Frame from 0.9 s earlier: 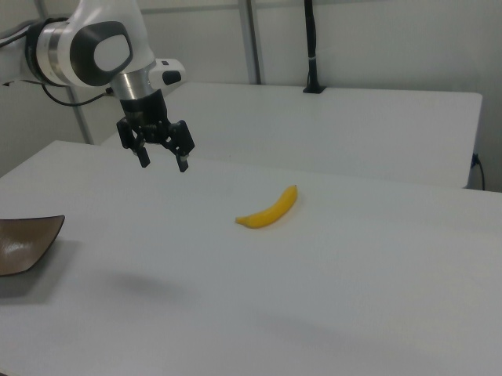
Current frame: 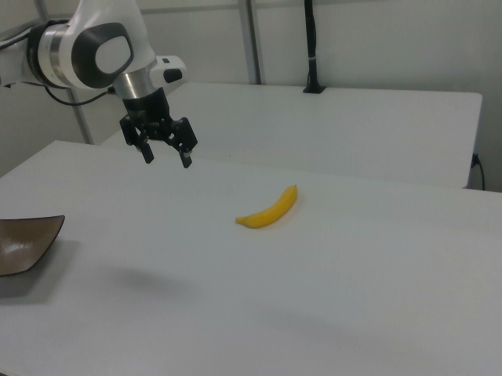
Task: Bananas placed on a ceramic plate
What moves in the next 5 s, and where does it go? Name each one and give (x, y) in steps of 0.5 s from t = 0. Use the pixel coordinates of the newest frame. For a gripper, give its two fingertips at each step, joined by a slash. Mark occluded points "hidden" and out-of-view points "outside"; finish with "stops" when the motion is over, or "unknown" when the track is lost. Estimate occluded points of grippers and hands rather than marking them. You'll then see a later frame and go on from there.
yellow banana: (271, 213) (271, 213) (271, 213) (271, 213) (271, 213) (273, 209) (274, 203) (254, 198) (193, 195) (133, 193) (89, 206)
gripper: (188, 166)/(154, 162) (201, 165)/(171, 157) (224, 176)/(200, 163) (258, 189)/(237, 175) (279, 206)/(259, 191) (287, 222)/(268, 209) (283, 218)/(276, 213) (277, 199)/(270, 195) (227, 188)/(219, 186) (159, 196)/(149, 193) (86, 203)/(75, 201)

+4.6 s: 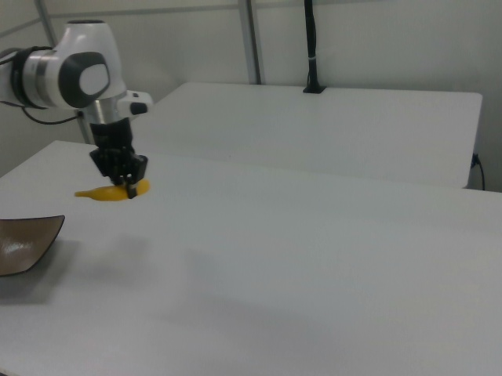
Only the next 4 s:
yellow banana: (115, 192) (79, 212) (43, 232) (15, 248) stops
gripper: (136, 197)/(126, 195) (67, 204)/(57, 202) (25, 219)/(9, 215) (37, 216)/(6, 209) (98, 201)/(68, 198) (178, 181)/(148, 177) (188, 184)/(157, 176) (187, 187)/(155, 178) (175, 190)/(143, 181)

